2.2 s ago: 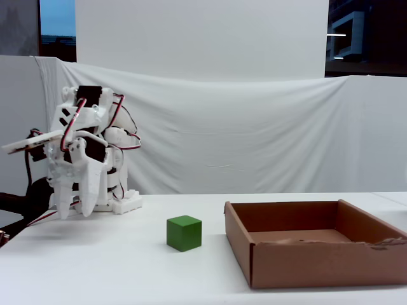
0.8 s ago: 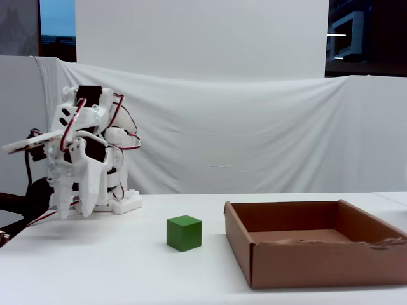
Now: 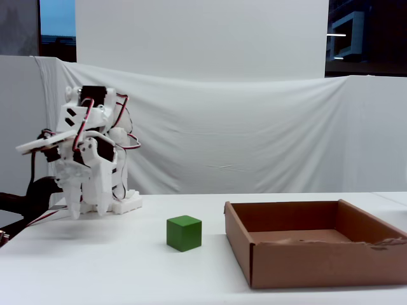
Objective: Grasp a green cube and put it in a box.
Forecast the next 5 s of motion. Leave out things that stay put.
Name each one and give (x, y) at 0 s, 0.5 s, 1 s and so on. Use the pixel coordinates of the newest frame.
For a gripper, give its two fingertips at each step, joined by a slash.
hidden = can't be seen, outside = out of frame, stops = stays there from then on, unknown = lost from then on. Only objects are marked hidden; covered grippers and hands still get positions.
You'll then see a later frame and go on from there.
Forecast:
white robot gripper: (75, 219)/(101, 215) (106, 198)/(139, 193) (123, 196)/(157, 191) (141, 194)/(175, 189) (149, 196)/(184, 189) (155, 200)/(190, 191) (155, 215)/(191, 206) (159, 229)/(195, 218) (165, 234)/(200, 222) (171, 238)/(204, 226) (175, 241)/(205, 229)

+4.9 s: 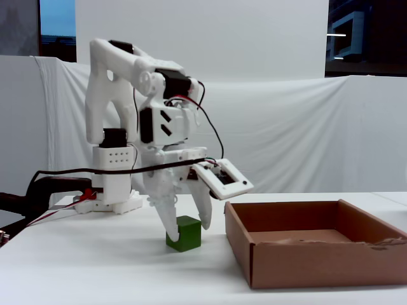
green cube: (183, 233) (184, 233) (185, 232) (187, 218) (199, 189) (229, 180) (254, 190) (265, 203) (271, 219) (270, 223) (270, 225)
white robot gripper: (176, 240)/(206, 229) (174, 242)/(203, 231) (174, 241)/(200, 229) (177, 227)/(202, 216) (191, 197)/(212, 186) (222, 189)/(239, 178) (250, 198)/(263, 187) (261, 212)/(274, 200) (267, 227)/(280, 214) (266, 231)/(279, 217) (267, 233)/(279, 219)

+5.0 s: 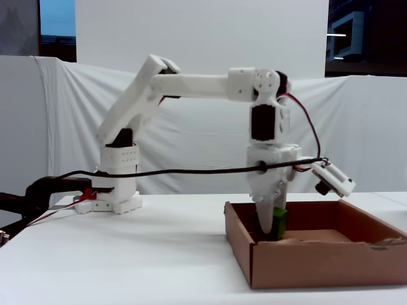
white robot gripper: (267, 233)/(279, 219) (238, 194)/(258, 185) (205, 177)/(231, 171) (167, 192)/(196, 186) (128, 208)/(160, 201) (103, 217)/(137, 210) (97, 218)/(132, 210) (90, 218)/(128, 210) (86, 219)/(124, 211) (83, 219)/(120, 211) (79, 219)/(117, 212)

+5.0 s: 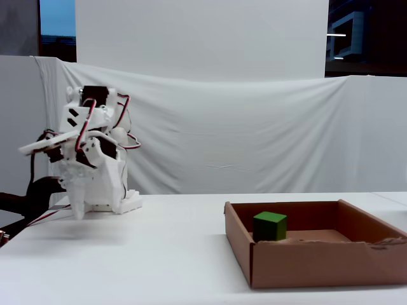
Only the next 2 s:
white robot gripper: (79, 219)/(117, 212) (79, 219)/(117, 212) (79, 219)/(116, 212) (74, 219)/(109, 212) (70, 219)/(102, 212)

